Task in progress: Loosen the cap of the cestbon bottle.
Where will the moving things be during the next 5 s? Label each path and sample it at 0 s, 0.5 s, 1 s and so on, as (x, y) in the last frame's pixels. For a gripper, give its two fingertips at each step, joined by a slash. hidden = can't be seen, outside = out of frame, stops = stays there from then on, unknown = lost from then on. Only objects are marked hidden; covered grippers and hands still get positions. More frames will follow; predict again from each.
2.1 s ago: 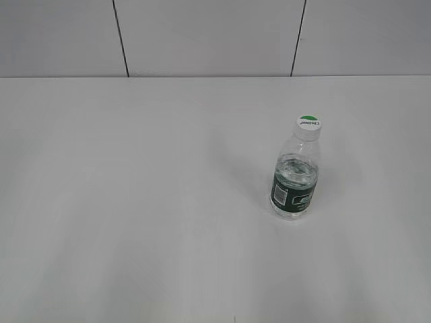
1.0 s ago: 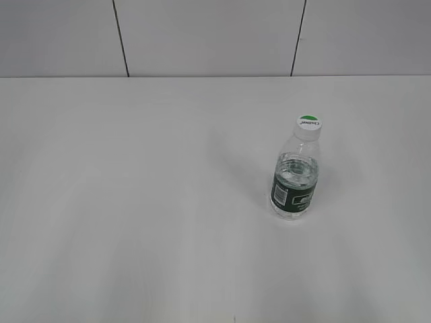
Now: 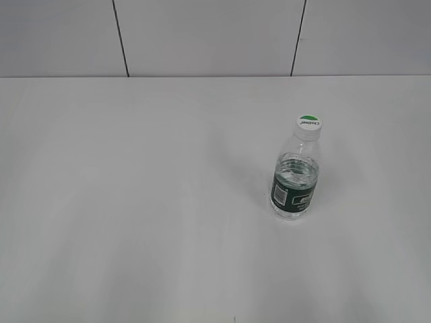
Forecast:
robot's left gripper: outside outside outside outside outside outside/(24, 84) (67, 83)/(93, 98) (125, 112)/(138, 132) (181, 120)/(191, 144) (230, 137)/(238, 163) (257, 154)/(265, 182)

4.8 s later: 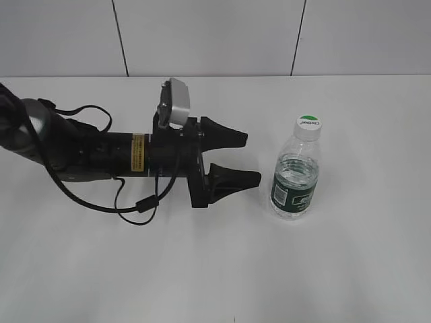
robot's left gripper: (250, 147)/(258, 175) (267, 162)/(276, 191) (285, 164)/(295, 192) (288, 168)/(300, 195) (293, 175)/(307, 201) (302, 169)/(316, 196) (306, 175)/(315, 195) stops

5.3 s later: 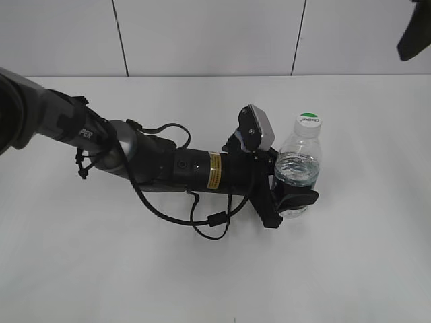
robot's right gripper: (397, 57)/(429, 56) (316, 105)/(344, 97) (301, 109)/(328, 102) (293, 123)/(319, 116) (292, 126)/(318, 119) (294, 126)/(316, 120) (294, 126)/(315, 121) (299, 129)/(311, 118) (310, 131)/(305, 115) (311, 129)/(303, 112) (298, 112)/(301, 83)

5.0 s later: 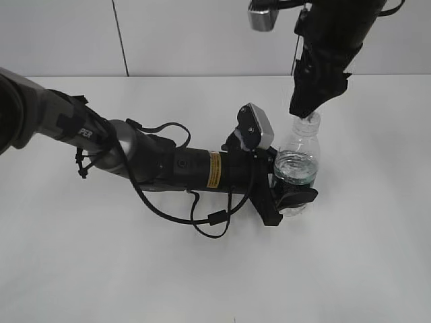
robot's right gripper: (298, 112)/(301, 83) (286, 115)/(323, 110) (288, 124)/(323, 119) (287, 128)/(319, 124) (295, 127)/(315, 124) (309, 133)/(308, 117) (313, 132)/(304, 116) (307, 118)/(300, 88) (289, 101)/(326, 95) (291, 121)/(329, 116) (291, 128)/(324, 123)

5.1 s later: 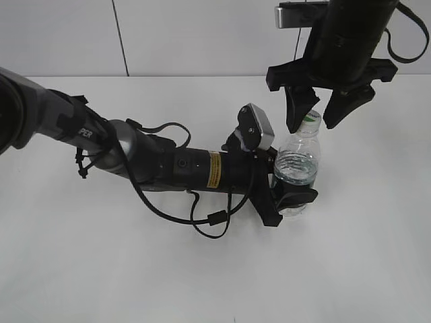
white and green bottle cap: (307, 122) (307, 122) (308, 122) (307, 119) (304, 109) (343, 110) (381, 111) (419, 112) (394, 139) (371, 164) (369, 174)
robot's right gripper: (292, 129)/(323, 124) (295, 128)/(316, 126) (305, 134)/(306, 118) (311, 132)/(296, 117) (307, 121)/(292, 106) (313, 90)/(299, 73) (347, 76)/(357, 62) (406, 117)/(424, 113) (371, 167)/(387, 165) (360, 166)/(376, 164) (353, 168)/(384, 163)

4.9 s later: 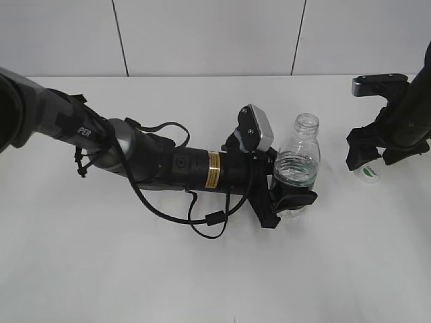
robot's left gripper: (306, 176)/(314, 197) (306, 176)/(314, 196) (305, 177)/(317, 210) (283, 188)/(286, 221) (242, 166)/(240, 195) (205, 114)/(212, 138) (117, 39)/(141, 60) (44, 32)/(74, 53) (27, 105)/(59, 121) (6, 139)/(41, 151) outside/(27, 145)
robot's right gripper: (353, 168)/(384, 162) (358, 163)/(389, 158) (363, 149)/(395, 142) (369, 142)/(401, 135) (370, 146)/(403, 139) (375, 146)/(408, 138) (386, 135)/(419, 125) (407, 99)/outside (422, 96)/outside outside outside

